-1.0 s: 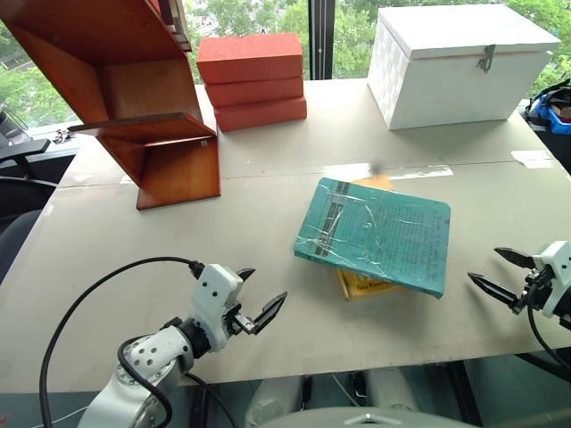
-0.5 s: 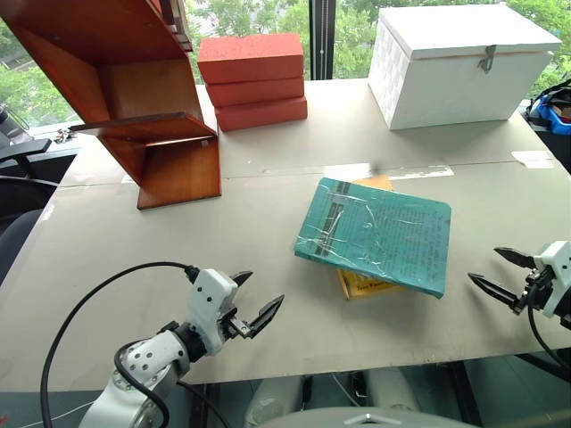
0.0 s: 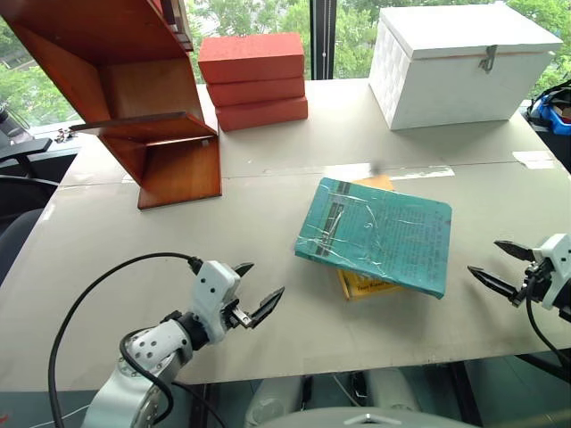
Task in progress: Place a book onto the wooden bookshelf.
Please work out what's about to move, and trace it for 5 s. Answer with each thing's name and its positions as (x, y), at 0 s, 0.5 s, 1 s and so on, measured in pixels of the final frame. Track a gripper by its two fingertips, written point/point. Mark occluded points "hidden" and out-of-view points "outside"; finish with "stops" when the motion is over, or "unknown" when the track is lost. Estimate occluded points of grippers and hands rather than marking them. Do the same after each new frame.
teal plastic-wrapped book: (376, 233) (376, 233) (376, 233) (369, 233) (366, 239) (358, 256) (357, 259) (360, 259) (367, 259) (369, 255) (363, 226)
left gripper: (254, 263)/(285, 287) (255, 260)/(285, 283) (252, 247)/(279, 276) (269, 218)/(280, 269) (264, 225)/(274, 275) (262, 236)/(272, 281) (273, 256)/(294, 277) (309, 261)/(305, 281) (333, 250)/(327, 275) (334, 253)/(329, 269) (326, 232)/(322, 241)
right gripper: (493, 242)/(467, 266) (496, 238)/(470, 264) (504, 220)/(477, 246) (454, 186)/(451, 191) (433, 207)/(432, 215) (440, 243)/(439, 255) (465, 224)/(457, 249) (470, 239)/(466, 286) (471, 226)/(462, 275) (473, 219)/(462, 267) (476, 205)/(466, 251)

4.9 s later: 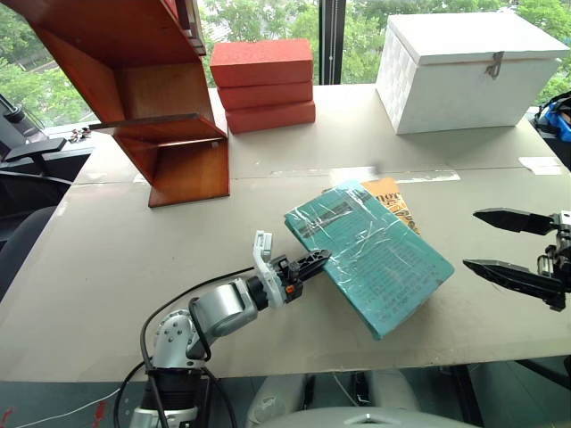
teal plastic-wrapped book: (368, 251) (344, 125) (262, 80) (163, 97) (141, 98) (140, 104) stops
left gripper: (331, 253)/(327, 264) (308, 146)/(302, 150) (237, 82)/(236, 92) (167, 91)/(170, 104) (148, 92)/(151, 106) (129, 90)/(148, 117) (117, 106)/(163, 141) (170, 131)/(222, 157) (234, 105)/(268, 104) (233, 106)/(262, 102) (237, 117)/(268, 119)
right gripper: (473, 213)/(462, 260) (487, 174)/(482, 216) (454, 148)/(454, 186) (433, 129)/(433, 165) (432, 109)/(427, 139) (433, 109)/(424, 137) (443, 116)/(432, 144) (452, 123)/(440, 151) (465, 121)/(450, 151) (467, 118)/(463, 151) (466, 122)/(463, 156)

